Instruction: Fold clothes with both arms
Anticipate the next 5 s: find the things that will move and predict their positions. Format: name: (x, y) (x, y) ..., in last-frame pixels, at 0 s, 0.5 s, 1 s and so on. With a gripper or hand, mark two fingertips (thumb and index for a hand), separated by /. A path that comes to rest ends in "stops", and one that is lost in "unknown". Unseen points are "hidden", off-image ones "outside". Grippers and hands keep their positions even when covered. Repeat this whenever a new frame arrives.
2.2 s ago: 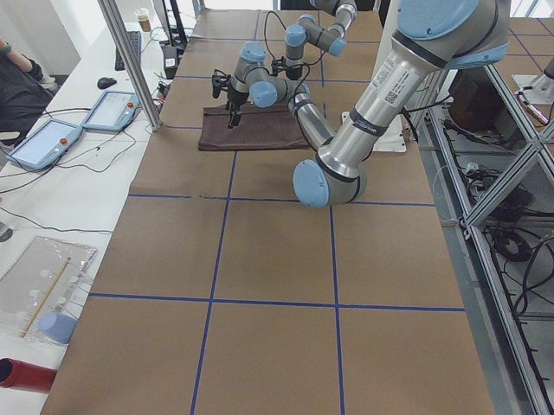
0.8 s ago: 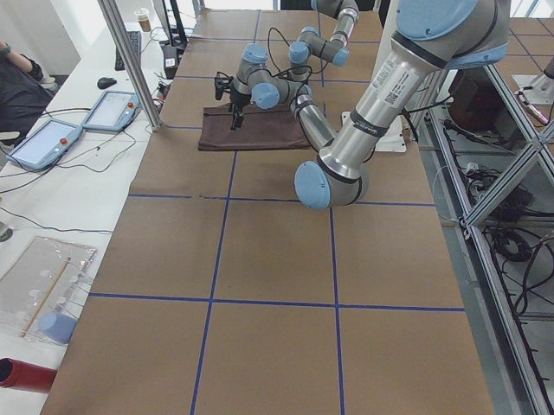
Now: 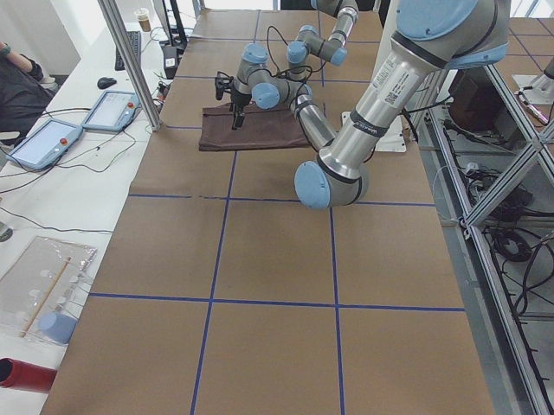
robot's left gripper: (234, 129)/(232, 113) (234, 129)/(233, 112) (235, 129)/(233, 112) (235, 128)/(234, 111) (236, 128)/(234, 111) (236, 129)/(235, 112) (236, 130)/(235, 113) (236, 130)/(235, 113) (237, 127)/(235, 110) (238, 122)/(237, 105) (239, 120)/(238, 102)
robot's right gripper: (301, 107)/(299, 94) (297, 103)/(295, 89) (295, 98)/(293, 84) (290, 92)/(288, 79) (277, 102)/(275, 89) (276, 110)/(274, 97) (280, 110)/(278, 97) (279, 106)/(278, 93) (277, 96)/(276, 83) (269, 88)/(268, 75) (248, 104)/(248, 92)

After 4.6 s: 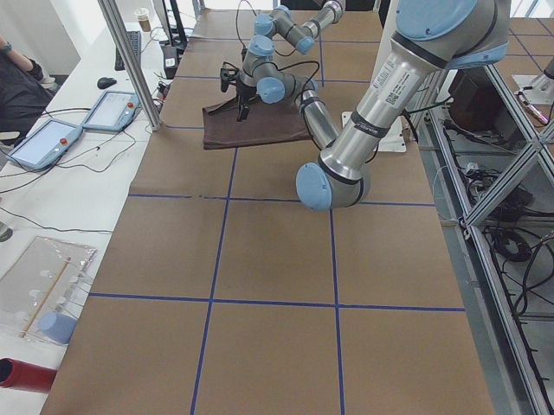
robot's right gripper: (264, 91)/(263, 79) (246, 105)/(245, 92) (247, 105)/(245, 92) (249, 105)/(248, 93) (249, 105)/(248, 92) (244, 98)/(243, 85) (234, 84)/(233, 71) (230, 90)/(229, 78) (236, 103)/(234, 91) (230, 107)/(227, 95) (223, 102)/(221, 89)

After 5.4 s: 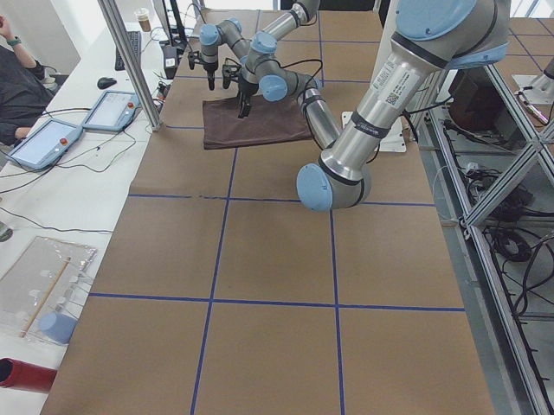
robot's left gripper: (240, 118)/(239, 100) (258, 128)/(254, 111) (300, 134)/(292, 119) (315, 137)/(305, 123) (314, 139)/(305, 126) (318, 140)/(309, 128) (316, 139)/(310, 131) (313, 137)/(310, 132) stops
robot's right gripper: (212, 90)/(212, 76) (215, 87)/(214, 76) (240, 80)/(240, 71) (252, 75)/(253, 67) (252, 75)/(254, 67) (252, 76)/(253, 67) (252, 76)/(254, 68) (253, 76)/(254, 68) (253, 77)/(254, 68) (261, 87)/(264, 79) (284, 100)/(291, 92)

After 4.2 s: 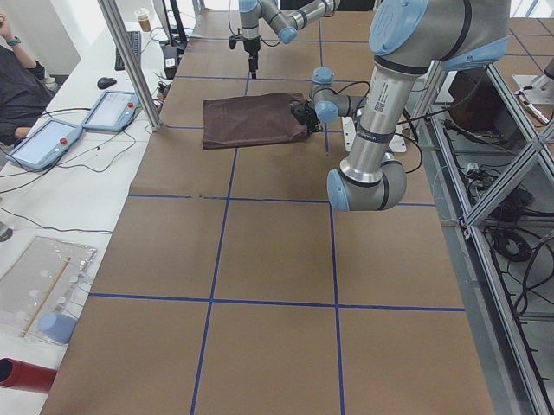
person's hand: (5, 20)/(1, 16) (5, 20)/(1, 16) (5, 20)/(1, 16) (5, 20)/(1, 16) (6, 22)/(2, 19) (8, 25)/(2, 22) (9, 27)/(3, 25) stops
robot's left gripper: (309, 134)/(309, 134) (312, 134)/(311, 134) (312, 134)/(312, 133) (312, 133)/(312, 133) (312, 133)/(312, 133) (312, 133)/(312, 133) (312, 133)/(312, 133) (312, 133)/(312, 133) (312, 133)/(312, 132) (312, 131)/(312, 130) (318, 123)/(317, 122)
robot's right gripper: (255, 79)/(257, 71) (270, 93)/(275, 85) (291, 104)/(299, 97) (297, 107)/(307, 99) (299, 106)/(308, 98) (303, 108)/(312, 99) (304, 109)/(312, 101) (304, 109)/(311, 102) (304, 107)/(307, 104) (302, 105)/(303, 105) (305, 101)/(305, 101)

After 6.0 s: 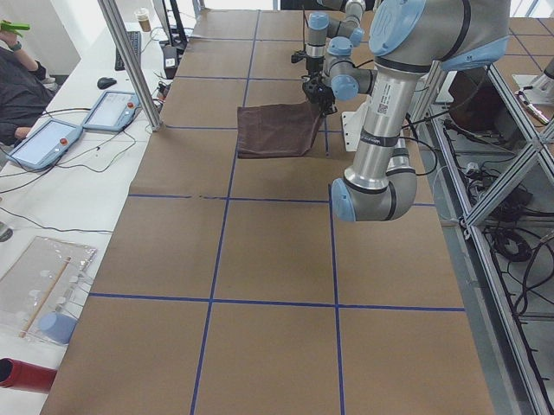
dark brown cloth: (279, 129) (271, 130) (263, 130) stops
robot's left gripper: (322, 118)/(321, 117) (287, 123)/(286, 123) (238, 139)/(237, 137) (214, 156)/(211, 142) (206, 164)/(208, 146) (186, 202)/(198, 185) (195, 262)/(213, 239) (206, 288)/(222, 263) (223, 294)/(236, 267) (229, 299)/(243, 270) (230, 298)/(244, 269)
robot's right gripper: (311, 99)/(311, 98) (279, 97)/(279, 97) (246, 106)/(248, 106) (228, 96)/(236, 91) (219, 71)/(226, 63) (233, 35)/(234, 25) (264, 10)/(263, 2) (276, 5)/outside (276, 6)/outside (276, 6)/(275, 0) (280, 6)/(280, 0)

